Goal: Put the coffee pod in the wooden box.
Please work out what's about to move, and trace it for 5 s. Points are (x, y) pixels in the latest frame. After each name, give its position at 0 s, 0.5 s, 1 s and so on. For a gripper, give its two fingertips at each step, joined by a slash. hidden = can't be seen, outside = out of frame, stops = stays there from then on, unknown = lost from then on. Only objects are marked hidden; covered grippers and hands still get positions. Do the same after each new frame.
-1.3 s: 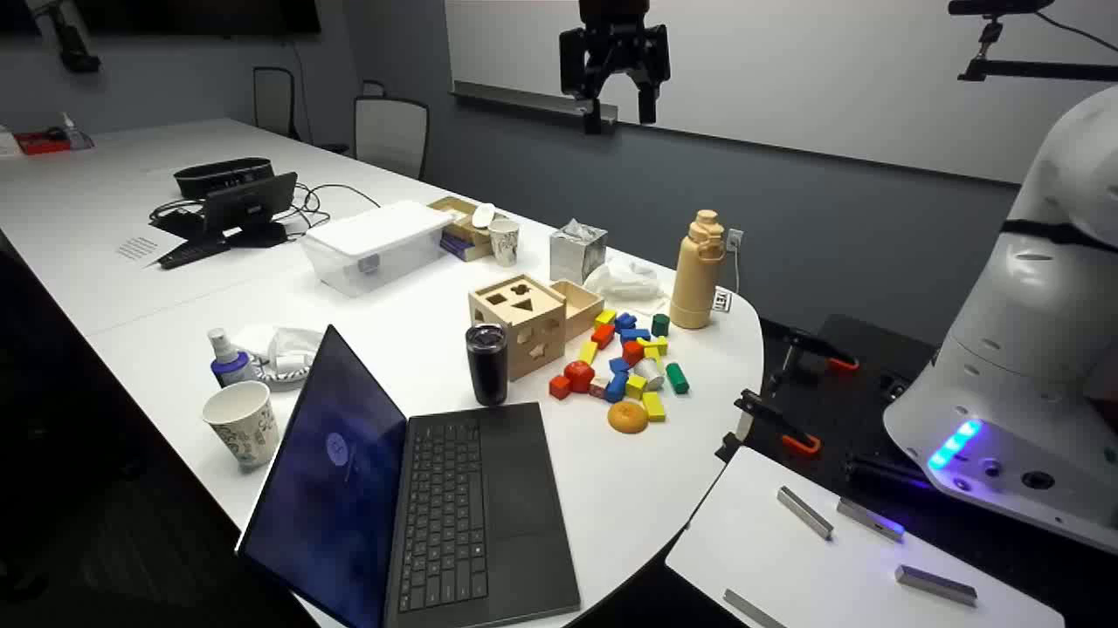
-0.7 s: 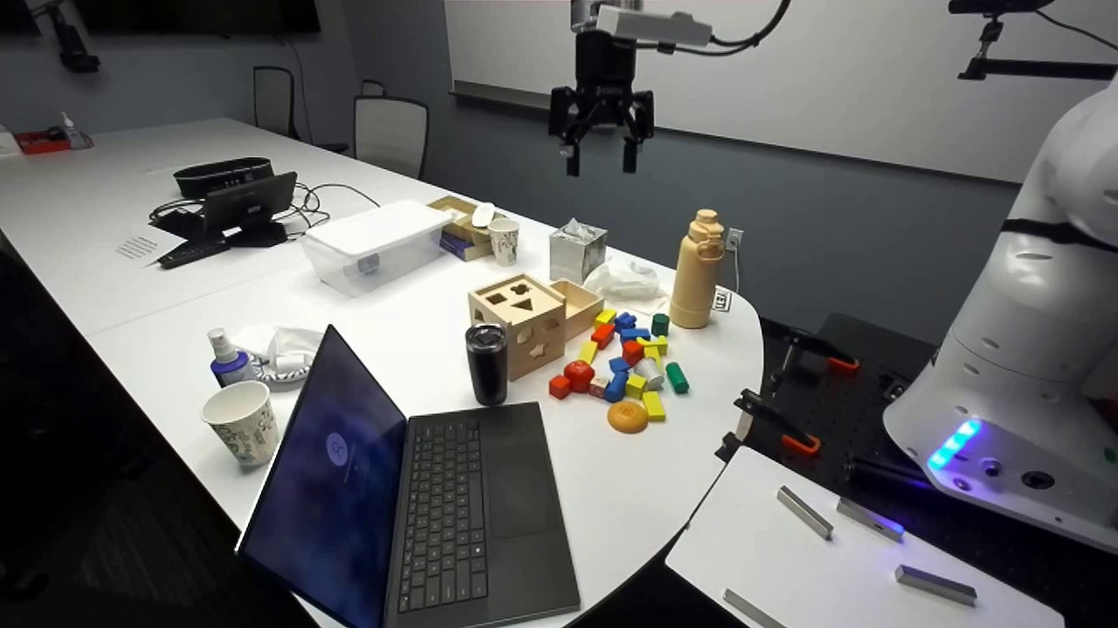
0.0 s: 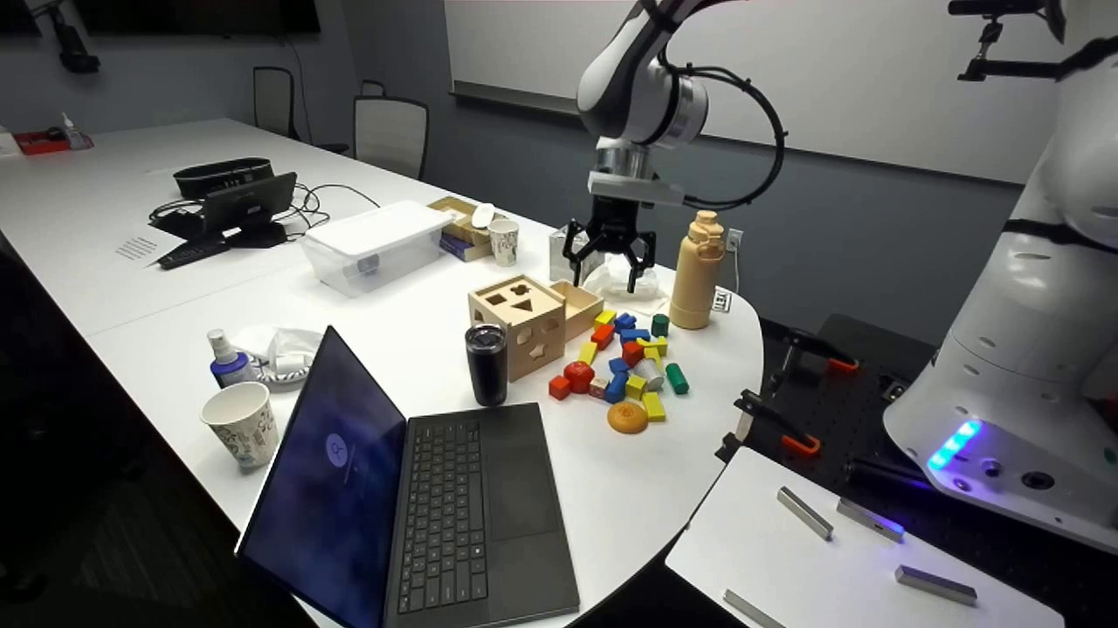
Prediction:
gray coffee pod: (648, 373) (648, 373) (648, 373) (647, 373) (646, 373) (643, 371) (633, 357) (612, 313) (591, 270) (573, 252) (565, 274)
gripper: (627, 290)/(578, 284) (646, 336)/(599, 330) (657, 347)/(613, 342) (662, 360)/(617, 359) (664, 370)/(623, 369) (653, 373)/(630, 373) (643, 358)/(619, 359) (626, 289)/(602, 289) (604, 238)/(582, 237) (579, 248)/(558, 248) (573, 275)/(553, 275)

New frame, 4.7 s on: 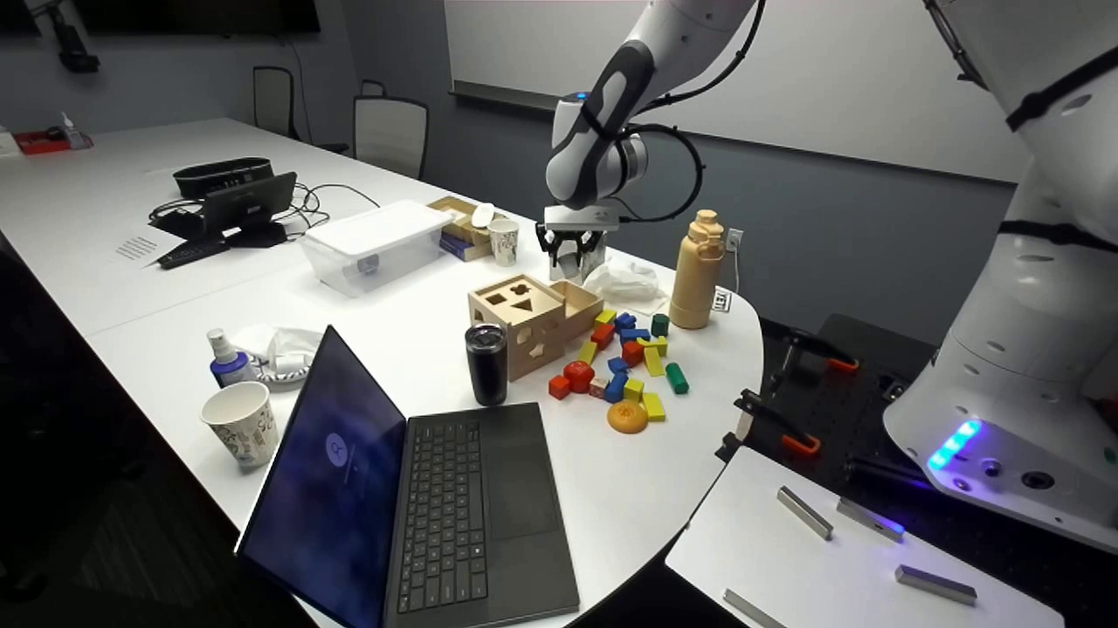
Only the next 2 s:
gray coffee pod: (568, 267) (563, 281) (564, 304) stops
gripper: (576, 264)/(555, 264) (571, 277)/(551, 277) (578, 271)/(542, 269) (568, 245)/(528, 238) (579, 231)/(533, 221)

